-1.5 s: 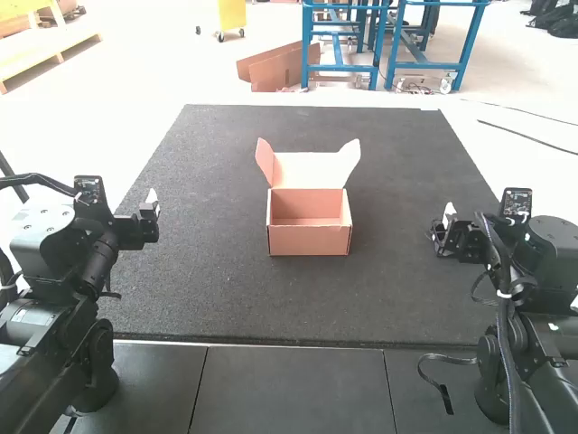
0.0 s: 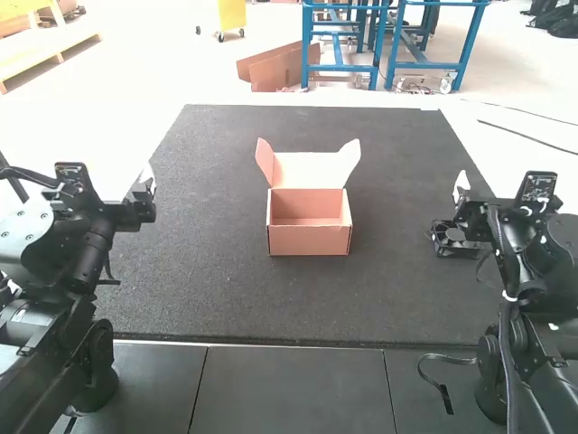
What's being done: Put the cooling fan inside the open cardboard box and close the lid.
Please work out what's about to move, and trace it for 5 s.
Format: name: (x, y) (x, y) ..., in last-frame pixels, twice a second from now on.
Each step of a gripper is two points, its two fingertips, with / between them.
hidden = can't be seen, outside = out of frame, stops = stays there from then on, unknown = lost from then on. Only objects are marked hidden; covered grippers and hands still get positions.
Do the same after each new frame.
robot's left gripper: (94, 169)/(149, 169) (89, 135)/(147, 137) (108, 94)/(162, 99) (118, 102)/(171, 108) (134, 124)/(183, 130) (137, 131)/(185, 135) (142, 131)/(189, 132) (146, 136)/(192, 136) stops
robot's right gripper: (462, 179)/(518, 179) (479, 142)/(539, 142) (494, 87)/(557, 88) (486, 110)/(544, 109) (476, 157)/(526, 159) (487, 189)/(535, 188) (484, 219)/(528, 219) (477, 224)/(518, 225) (473, 230)/(513, 233) (471, 230)/(511, 234) (472, 240)/(512, 243)

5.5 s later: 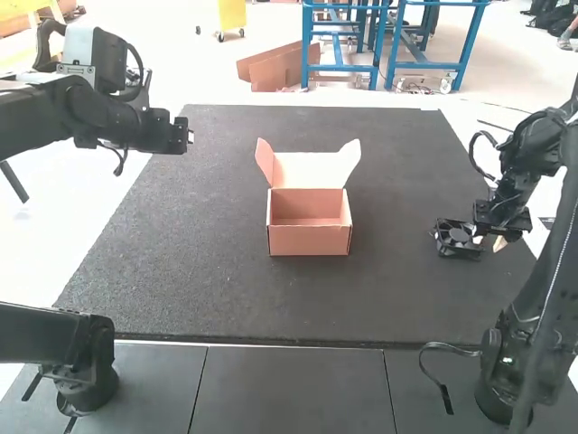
black cooling fan: (459, 239) (458, 239) (462, 215) (415, 180) (372, 156) (343, 178) (306, 181) (308, 195) (310, 208) (312, 220) (313, 225)
robot's left gripper: (146, 140)/(191, 140) (144, 133)/(190, 133) (145, 139)/(191, 139) (147, 151)/(192, 152) (148, 156)/(193, 157) (148, 154)/(193, 156) (154, 148)/(199, 151) (155, 150)/(200, 153) (155, 151)/(200, 154) (155, 149)/(200, 152) (164, 152)/(207, 153)
robot's right gripper: (478, 245)/(494, 247) (478, 243)/(478, 243) (484, 220)/(484, 220) (472, 173)/(472, 173) (392, 162)/(392, 162) (367, 183)/(367, 183) (330, 184)/(330, 184) (328, 196)/(328, 196) (328, 207)/(328, 207) (311, 188)/(332, 190) (322, 137)/(358, 138)

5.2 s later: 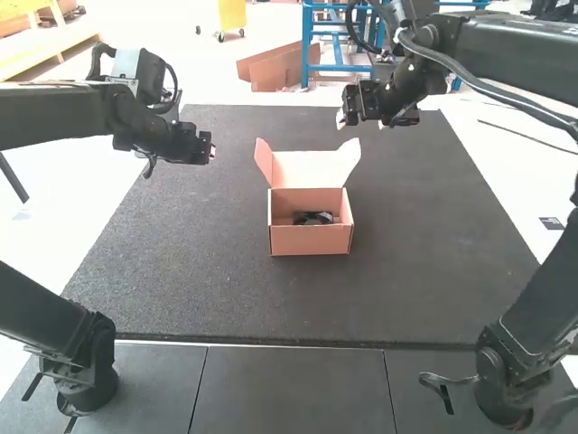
robot's left gripper: (171, 154)/(213, 154) (201, 151)/(240, 151) (218, 151)/(255, 150) (221, 144)/(258, 144) (232, 145)/(268, 145) (232, 145)/(268, 145) (232, 145)/(268, 145) (232, 145)/(268, 145) (231, 147)/(268, 146) (235, 150)/(271, 151) (233, 143)/(271, 143)
robot's right gripper: (341, 126)/(378, 123) (359, 139)/(396, 137) (349, 132)/(382, 135) (341, 138)/(369, 143) (340, 139)/(364, 143) (346, 141)/(354, 143) (349, 141)/(352, 142) (351, 143)/(351, 143) (352, 144)/(352, 144) (345, 152)/(345, 152) (345, 163)/(345, 163)

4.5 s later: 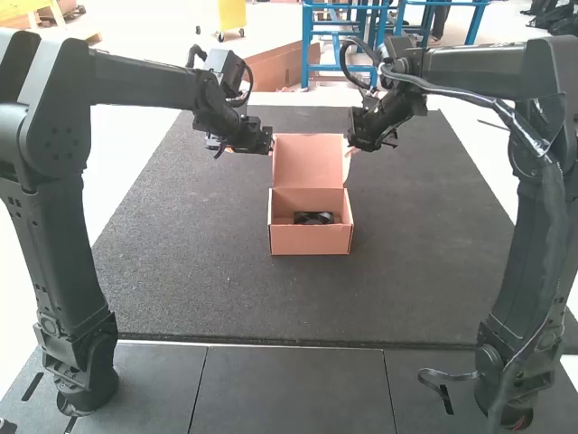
brown cardboard box with lid: (311, 196) (310, 197) (310, 197) (311, 197) (311, 202) (311, 205) (311, 207) (312, 208) (312, 209) (312, 212) (311, 219)
robot's left gripper: (235, 150)/(271, 151) (233, 143)/(271, 143) (230, 155)/(268, 156) (241, 155)/(278, 154) (238, 168)/(275, 169) (231, 181)/(269, 182) (217, 178)/(256, 183) (211, 135)/(252, 138) (256, 138)/(294, 145) (271, 158)/(307, 168) (273, 174)/(310, 185)
robot's right gripper: (345, 152)/(345, 152) (345, 163)/(345, 163) (349, 176)/(349, 176) (349, 185)/(349, 185) (348, 196)/(348, 196) (353, 210)/(353, 210) (339, 217)/(373, 212) (342, 185)/(378, 179) (358, 145)/(397, 137) (387, 151)/(429, 145) (398, 171)/(441, 164)

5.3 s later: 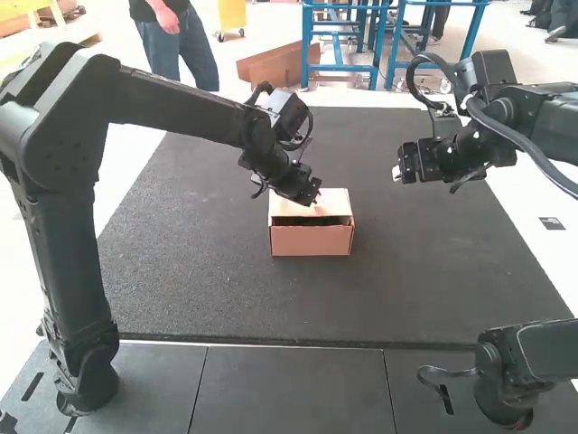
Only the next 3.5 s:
robot's left gripper: (281, 189)/(317, 201) (281, 195)/(317, 209) (231, 88)/(273, 90) (197, 86)/(243, 91) (157, 107)/(207, 111) (136, 137)/(187, 142) (135, 158)/(185, 165) (140, 186)/(188, 191)
robot's right gripper: (397, 177)/(440, 171) (401, 182)/(444, 177) (402, 149)/(446, 145) (416, 147)/(464, 141) (446, 142)/(502, 137) (466, 141)/(527, 138) (456, 154)/(516, 149) (438, 189)/(491, 183)

